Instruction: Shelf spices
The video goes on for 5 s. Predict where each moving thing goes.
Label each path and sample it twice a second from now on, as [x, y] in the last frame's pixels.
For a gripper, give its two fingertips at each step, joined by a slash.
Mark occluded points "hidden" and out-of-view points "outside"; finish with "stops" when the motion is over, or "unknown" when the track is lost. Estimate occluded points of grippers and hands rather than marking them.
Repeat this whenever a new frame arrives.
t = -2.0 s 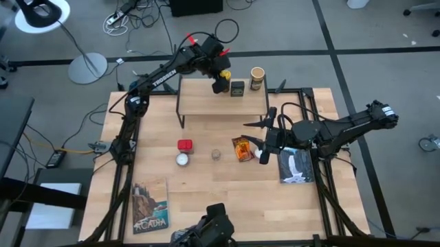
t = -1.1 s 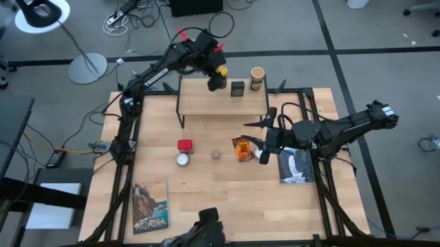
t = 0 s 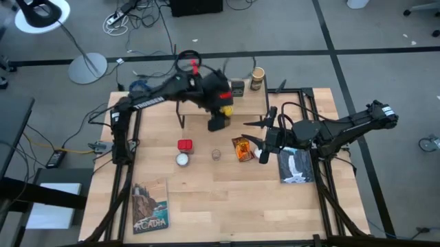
yellow-lidded spice jar: [226, 114] [233, 131] [232, 139] [230, 145] [231, 147] stops
robot's left gripper: [227, 108]/[228, 118] [234, 125]/[235, 135] [234, 133]/[234, 142] [232, 140]/[232, 148] [233, 141]/[234, 151] [235, 141]/[235, 153] [234, 133]/[236, 146] [235, 137]/[235, 137] [234, 145]/[234, 145] stops

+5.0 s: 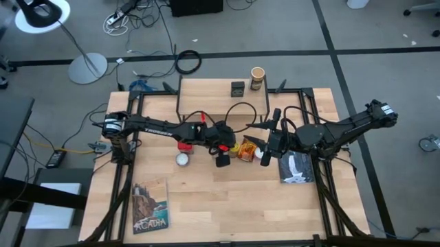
robot's left gripper: [234, 146]/[234, 146] [236, 144]/[236, 144] [237, 144]/[237, 144] [223, 110]/[223, 110] [187, 99]/[189, 104] [190, 101]/[197, 115] [189, 97]/[196, 108] [189, 98]/[196, 109] [191, 100]/[198, 111] stops
robot's right gripper: [244, 135]/[246, 125] [244, 136]/[246, 125] [244, 135]/[246, 125] [244, 135]/[246, 125] [243, 122]/[246, 112] [246, 94]/[251, 84] [253, 74]/[259, 68] [244, 82]/[247, 70] [244, 90]/[244, 77] [240, 93]/[240, 82] [241, 89]/[241, 78]

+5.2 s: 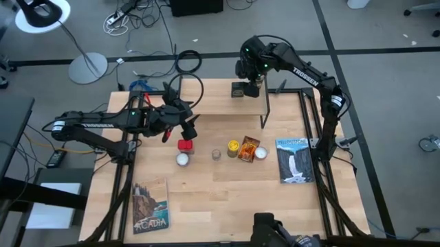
black spice tin: [237, 89] [237, 89] [237, 89] [236, 92] [233, 98] [230, 104] [229, 123] [225, 149] [214, 169] [208, 172] [202, 170]
robot's right gripper: [240, 89]/[240, 78] [240, 89]/[240, 78] [238, 90]/[238, 80] [240, 94]/[240, 85] [238, 97]/[238, 92] [233, 104]/[232, 99] [236, 123]/[234, 117] [234, 154]/[232, 147] [220, 174]/[218, 169] [208, 176]/[206, 171] [204, 172]/[203, 166]

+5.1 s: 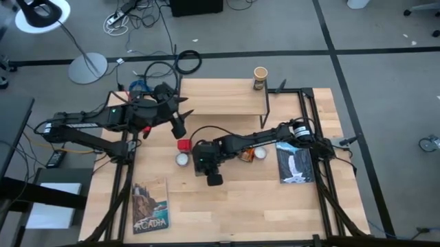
robot's right gripper: [205, 172]/[204, 166] [208, 176]/[207, 168] [204, 172]/[202, 162] [208, 140]/[206, 130] [238, 89]/[240, 77] [269, 53]/[275, 43] [270, 49]/[274, 42] [256, 63]/[261, 54] [262, 77]/[266, 68] [259, 80]/[264, 72] [257, 78]/[262, 69]

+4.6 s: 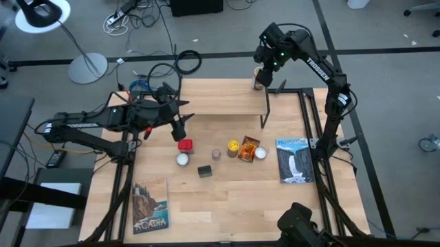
robot's left gripper: [189, 102]/[195, 113] [189, 102]/[195, 113] [189, 102]/[194, 113] [189, 102]/[194, 113] [190, 102]/[195, 114] [190, 103]/[195, 114] [192, 102]/[197, 113] [200, 103]/[205, 115] stops
robot's right gripper: [258, 79]/[263, 71] [257, 77]/[261, 68] [259, 75]/[265, 67] [258, 77]/[264, 68] [256, 77]/[262, 69] [255, 77]/[261, 68] [258, 60]/[265, 51] [283, 61]/[286, 57] [283, 90]/[283, 90] [270, 98]/[274, 93] [271, 94]/[283, 82]

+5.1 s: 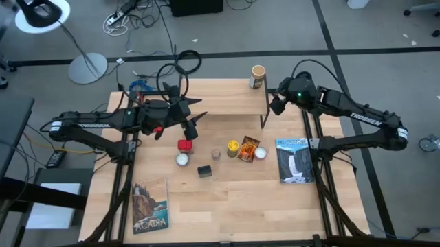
robot's right gripper: [271, 93]/[284, 81] [271, 87]/[282, 76] [268, 85]/[279, 74] [260, 90]/[273, 75] [257, 84]/[270, 70] [257, 76]/[269, 64] [255, 77]/[266, 65] [251, 77]/[263, 66] [250, 79]/[262, 67] [252, 78]/[260, 69] [252, 78]/[260, 70]

